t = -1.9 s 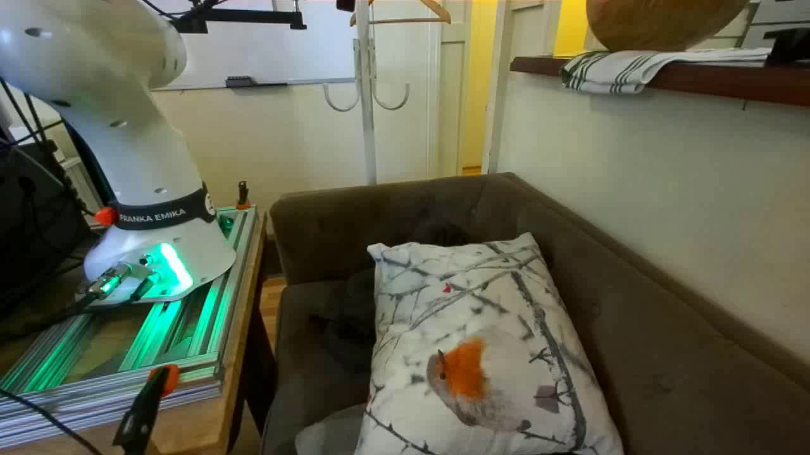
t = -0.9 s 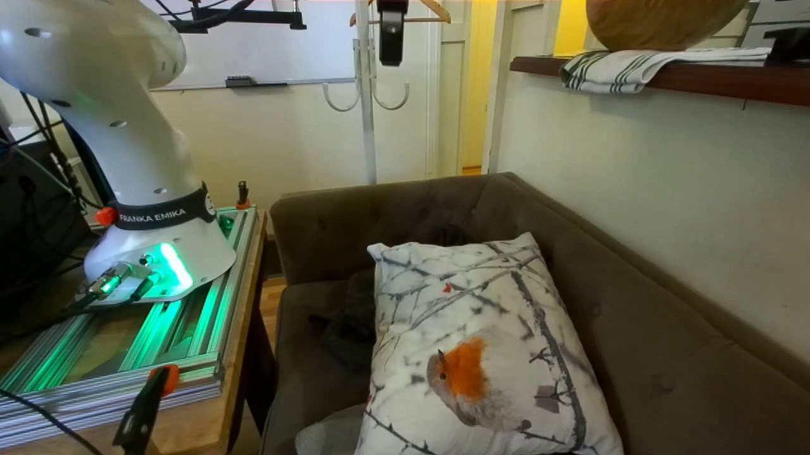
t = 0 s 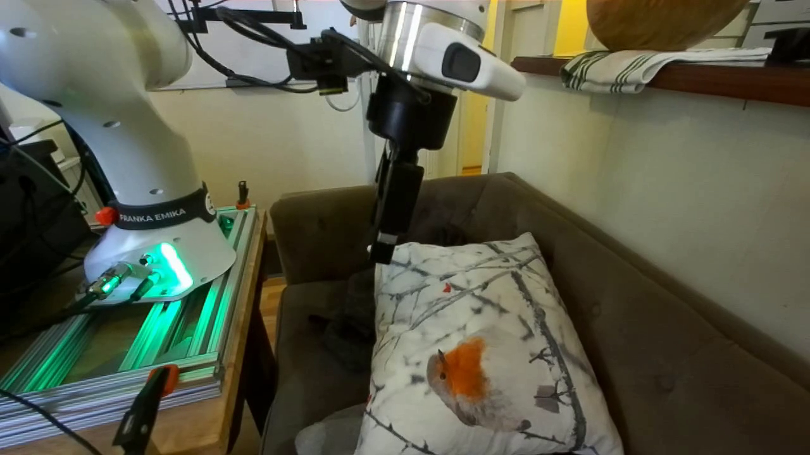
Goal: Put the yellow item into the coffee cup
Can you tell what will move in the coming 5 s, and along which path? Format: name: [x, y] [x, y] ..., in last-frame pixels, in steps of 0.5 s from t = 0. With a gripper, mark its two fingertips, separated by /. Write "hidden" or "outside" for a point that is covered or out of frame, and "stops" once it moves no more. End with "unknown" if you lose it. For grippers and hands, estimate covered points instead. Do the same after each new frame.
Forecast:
gripper: [380, 261]/[379, 228] [390, 264]/[388, 231] [464, 359]/[442, 307] outside/[463, 411] outside outside outside outside outside outside outside

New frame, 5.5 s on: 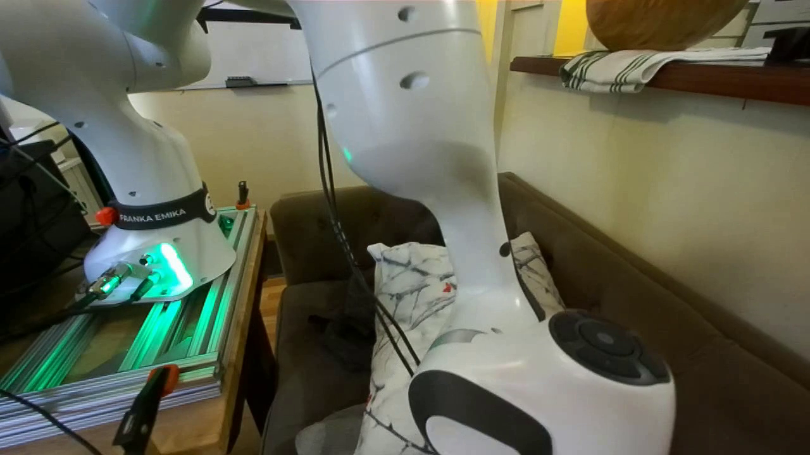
gripper: outside outside outside outside/[664, 450] outside outside outside outside/[606, 454] outside outside outside

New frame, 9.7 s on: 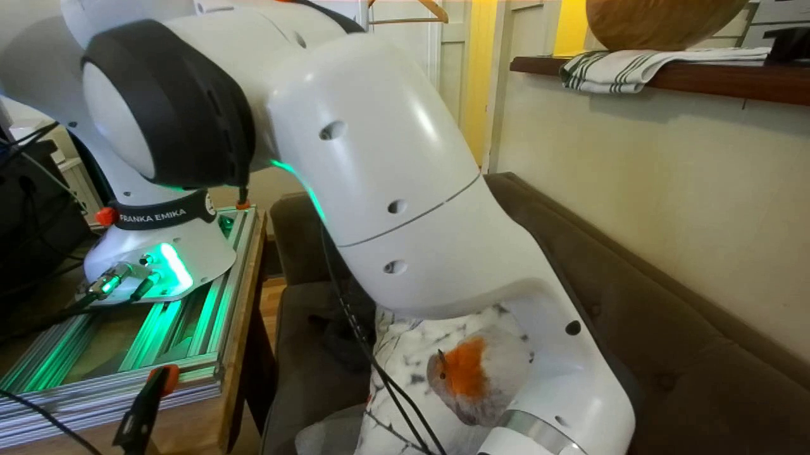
gripper: outside outside outside outside outside outside outside outside/[572, 440] outside/[577, 439] outside/[572, 441] outside/[544, 424]

